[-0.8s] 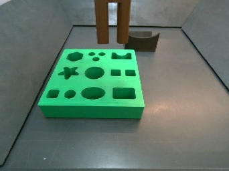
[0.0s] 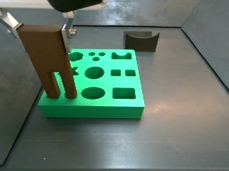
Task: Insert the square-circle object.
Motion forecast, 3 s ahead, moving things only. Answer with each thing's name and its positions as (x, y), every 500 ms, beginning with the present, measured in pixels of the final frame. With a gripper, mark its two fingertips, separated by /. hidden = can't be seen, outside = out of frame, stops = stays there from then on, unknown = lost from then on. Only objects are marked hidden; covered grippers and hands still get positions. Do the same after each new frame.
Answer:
brown two-legged square-circle peg: (49, 59) (46, 61) (46, 66) (46, 71) (46, 75) (46, 78) (46, 80)
green block with shaped holes: (94, 81) (93, 82) (92, 82) (91, 82) stops
robot gripper: (26, 51)/(69, 52) (23, 54)/(65, 54) (25, 60)/(65, 61) (28, 67)/(66, 68) (29, 71)/(67, 71) (30, 73)/(67, 74) (30, 76)/(66, 76)

